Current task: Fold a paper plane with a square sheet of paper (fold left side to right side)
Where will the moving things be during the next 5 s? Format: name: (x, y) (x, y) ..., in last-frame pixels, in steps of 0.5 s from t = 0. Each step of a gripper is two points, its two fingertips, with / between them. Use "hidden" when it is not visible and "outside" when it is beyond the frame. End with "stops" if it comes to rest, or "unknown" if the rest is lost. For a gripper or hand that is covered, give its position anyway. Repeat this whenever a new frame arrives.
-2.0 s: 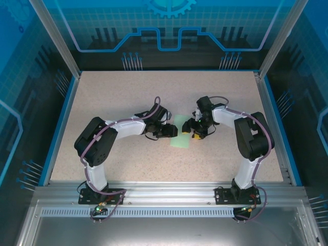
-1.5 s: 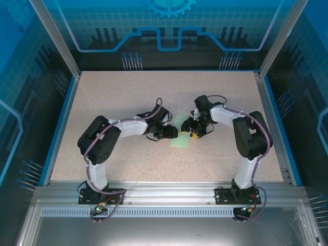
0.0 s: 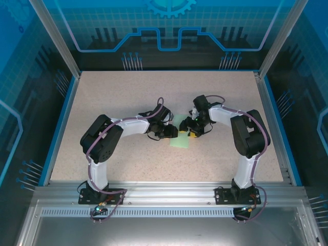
robot's left gripper: (170, 136)/(176, 136) (170, 136)/(176, 136) (171, 136)/(176, 136) (173, 134)/(178, 134) (173, 139)/(178, 139) (173, 139)/(178, 139) (173, 139)/(178, 138) (173, 139)/(178, 138) (173, 139)/(178, 139) (169, 135)/(177, 136) (177, 141)/(187, 149)
robot's right gripper: (180, 132)/(188, 135) (180, 130)/(189, 133) (181, 115)/(193, 118) (181, 115)/(194, 118) (180, 116)/(192, 118) (179, 115)/(191, 117) (179, 114)/(191, 117) (178, 115)/(190, 118) (178, 120)/(189, 125) (180, 124)/(188, 128) (177, 121)/(184, 127)

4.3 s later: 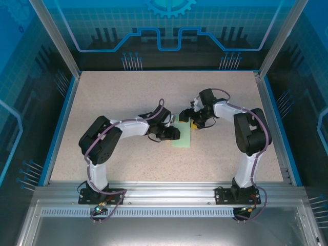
robot's left gripper: (172, 138)/(179, 138) (174, 138)/(183, 144) (181, 138)/(191, 146) (184, 139)/(187, 142) (185, 142)/(185, 142) (185, 139)/(185, 140) (181, 135)/(181, 136) (178, 136)/(179, 136) (177, 134)/(177, 134) (175, 133)/(176, 133) (175, 132)/(176, 132)
robot's right gripper: (179, 122)/(188, 126) (179, 121)/(186, 127) (177, 121)/(184, 127) (177, 121)/(184, 127) (178, 122)/(185, 127) (192, 106)/(201, 113) (193, 137)/(194, 138) (187, 143)/(188, 143) stops

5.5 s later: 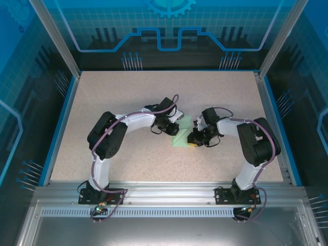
robot's left gripper: (175, 132)/(176, 133) (175, 132)/(176, 132) (175, 132)/(176, 132) (174, 132)/(175, 133) (174, 132)/(175, 133) (174, 132)/(175, 133) (174, 132)/(175, 133) (174, 132)/(176, 133) (170, 123)/(177, 127) (178, 136)/(183, 139) (177, 141)/(182, 143)
robot's right gripper: (187, 143)/(188, 144) (187, 143)/(188, 144) (187, 143)/(188, 144) (187, 143)/(188, 144) (187, 140)/(189, 141) (182, 127)/(183, 128) (181, 130)/(182, 131) (183, 132)/(184, 133) stops

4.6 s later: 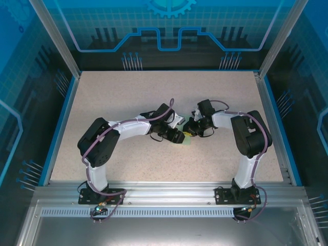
robot's left gripper: (178, 138)/(183, 141) (176, 142)/(181, 144) (174, 144)/(179, 146) (171, 147)/(175, 149) (171, 140)/(175, 141) (175, 141)/(179, 142) stops
robot's right gripper: (183, 132)/(184, 133) (183, 132)/(184, 133) (183, 132)/(184, 133) (183, 133)/(184, 133) (183, 133)/(184, 133) (183, 133)/(184, 133) (184, 132)/(184, 132) (178, 137)/(178, 137) (179, 139)/(179, 139) (186, 135)/(186, 135) (189, 133)/(189, 133)

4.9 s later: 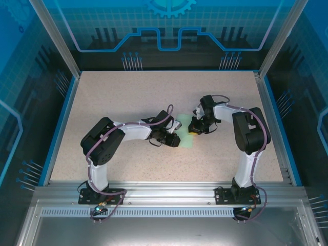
light green paper: (185, 131) (185, 131) (185, 131) (184, 131) (184, 131) (185, 130) (186, 130) (186, 130) (185, 129) (185, 129) (191, 111)
robot's left gripper: (175, 143)/(178, 145) (179, 137)/(182, 138) (182, 139)/(186, 140) (180, 142)/(183, 143) (174, 148)/(177, 149) (168, 151)/(172, 153) (171, 132)/(179, 133) (179, 131)/(183, 132) (178, 131)/(179, 131) (177, 131)/(179, 131) (158, 116)/(171, 116)
robot's right gripper: (189, 133)/(189, 133) (189, 133)/(189, 133) (189, 133)/(189, 133) (189, 133)/(189, 134) (188, 134)/(188, 134) (188, 128)/(191, 129) (193, 119)/(199, 122) (194, 126)/(200, 130) (191, 127)/(197, 131) (184, 129)/(187, 131) (191, 116)/(191, 116)

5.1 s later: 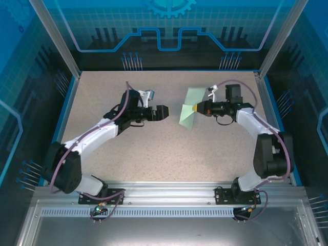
light green paper: (192, 107) (185, 86) (182, 91) (175, 105) (168, 119) (166, 131) (168, 132) stops
robot's left gripper: (156, 112)/(169, 112) (172, 101)/(177, 102) (179, 103)/(180, 104) (178, 115)/(178, 115) (159, 129)/(161, 129) (165, 137)/(170, 140) (168, 130)/(182, 133) (151, 135)/(164, 131) (154, 135)/(166, 130) (157, 138)/(167, 133) (158, 138)/(166, 134)
robot's right gripper: (193, 109)/(193, 109) (188, 93)/(188, 93) (185, 97)/(185, 97) (199, 99)/(201, 99) (220, 112)/(226, 113) (221, 115)/(227, 117) (200, 120)/(205, 122) (172, 123)/(177, 124) (170, 126)/(174, 127) stops

